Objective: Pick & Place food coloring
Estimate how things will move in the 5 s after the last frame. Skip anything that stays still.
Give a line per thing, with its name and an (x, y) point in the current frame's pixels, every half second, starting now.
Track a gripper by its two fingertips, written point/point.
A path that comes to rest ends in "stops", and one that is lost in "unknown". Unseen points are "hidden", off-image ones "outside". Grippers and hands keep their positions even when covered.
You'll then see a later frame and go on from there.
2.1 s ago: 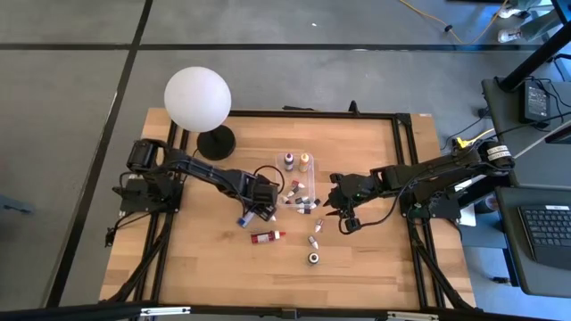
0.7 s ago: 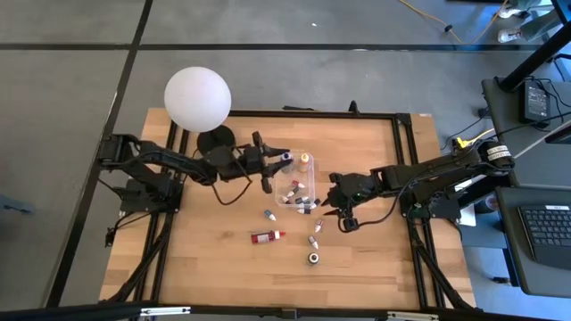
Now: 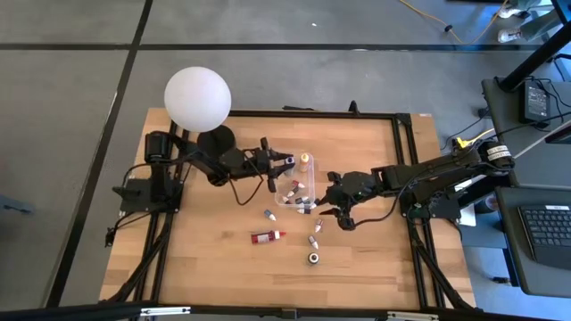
robot's left gripper: (293, 157)/(295, 163) (288, 159)/(289, 166) (287, 158)/(289, 164) (284, 156)/(287, 163) (283, 156)/(286, 162) (283, 151)/(286, 158) (283, 151)/(287, 158) (282, 150)/(287, 158) (281, 145)/(287, 154) (284, 156)/(290, 166) (283, 200)/(282, 212)

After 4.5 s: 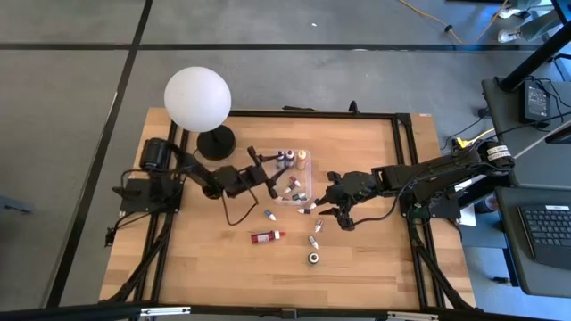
small dark dropper bottle: (315, 204) (315, 204) (315, 204) (315, 204) (313, 203) (305, 195) (297, 187) (292, 181) (298, 183) (297, 186) (294, 188)
robot's left gripper: (284, 156)/(290, 166) (283, 200)/(282, 212) (272, 219)/(268, 230) (271, 219)/(267, 230) (271, 219)/(267, 230) (271, 219)/(267, 230) (271, 219)/(267, 230) (270, 219)/(266, 230) (270, 219)/(266, 230) (270, 215)/(267, 227) (268, 205)/(267, 215)
robot's right gripper: (318, 214)/(317, 206) (319, 205)/(318, 197) (317, 207)/(316, 194) (317, 210)/(315, 197) (318, 207)/(317, 201) (324, 199)/(323, 195) (301, 179)/(301, 174) (294, 184)/(295, 179) (302, 185)/(302, 181) (301, 192)/(301, 185) (300, 195)/(300, 186)

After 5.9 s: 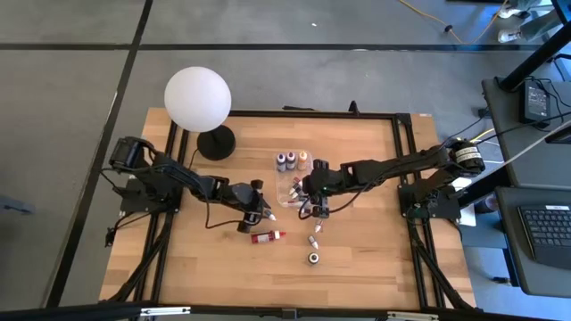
small blue dropper bottle: (269, 215) (270, 211) (271, 208) (273, 204) (282, 196) (292, 188) (291, 188) (288, 191) (285, 199) stops
robot's left gripper: (271, 209)/(269, 218) (270, 213)/(269, 219) (267, 212)/(265, 217) (275, 197)/(274, 203) (289, 187)/(288, 192) (291, 186)/(291, 191) (291, 186)/(291, 192) (292, 184)/(292, 191) (292, 189)/(292, 197) stops
robot's right gripper: (304, 197)/(304, 188) (304, 197)/(304, 188) (306, 204)/(306, 195) (314, 211)/(314, 202) (313, 217)/(313, 208) (314, 222)/(314, 213) (313, 220)/(313, 211) (313, 219)/(313, 210) (310, 218)/(310, 209) (305, 216)/(306, 207) (306, 215)/(306, 209)

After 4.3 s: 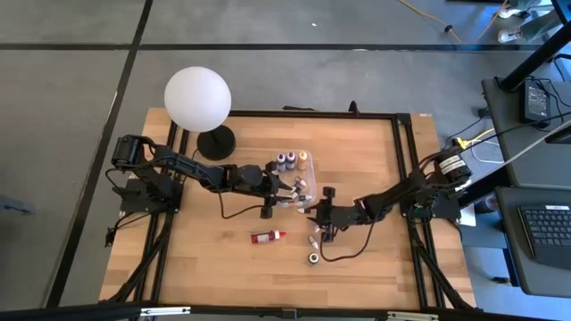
small black dropper bottle: (304, 211) (304, 211) (304, 211) (303, 202) (302, 192) (301, 189) (300, 188) hidden hidden (305, 192) (305, 192)
robot's left gripper: (292, 190)/(292, 198) (292, 191)/(291, 199) (291, 191)/(290, 199) (283, 195)/(282, 203) (276, 207)/(275, 215) stops
robot's right gripper: (307, 218)/(307, 209) (306, 215)/(306, 207) (306, 213)/(306, 209) (303, 213)/(303, 208) (303, 195)/(303, 190) (304, 191)/(305, 186) (299, 194)/(299, 190) (300, 197)/(300, 193) (300, 199)/(299, 191) (313, 223)/(310, 215) (324, 230)/(321, 222)

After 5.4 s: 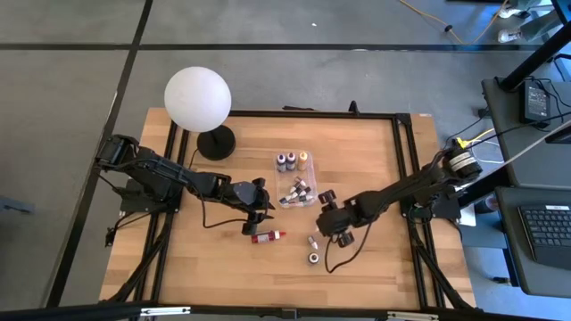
small maroon dropper bottle: (319, 226) (319, 226) (319, 226) (319, 226) (319, 226) hidden hidden hidden (299, 193) stops
robot's left gripper: (275, 210)/(274, 217) (275, 210)/(274, 217) (275, 210)/(274, 217) (275, 210)/(274, 217) (275, 210)/(274, 217) (274, 211)/(273, 219) (270, 224)/(268, 231) (269, 228)/(267, 235) (269, 228)/(267, 235) (274, 227)/(271, 235) (278, 227)/(274, 236)
robot's right gripper: (325, 225)/(321, 217) (321, 226)/(318, 218) (324, 228)/(320, 221) (322, 227)/(318, 220) (321, 224)/(320, 221) (320, 213)/(318, 209) (299, 193)/(299, 187) (300, 193)/(299, 189) (301, 194)/(300, 189) (301, 195)/(301, 187) (311, 205)/(311, 197)

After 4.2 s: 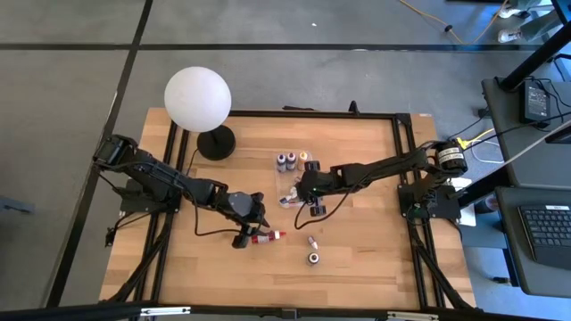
large red food coloring bottle: (267, 237) (267, 237) (267, 237) (267, 237) (267, 237) (267, 237) (265, 236) (263, 234) hidden (283, 184) (285, 174)
robot's left gripper: (269, 228)/(267, 235) (278, 227)/(275, 235) (279, 225)/(274, 237) (279, 217)/(277, 231) (283, 227)/(282, 240) (280, 228)/(280, 241) (276, 230)/(276, 239) (275, 232)/(274, 239) (280, 212)/(279, 220) (284, 171)/(284, 179) (289, 160)/(290, 167)
robot's right gripper: (301, 195)/(300, 188) (303, 196)/(302, 188) (313, 202)/(314, 194) stops

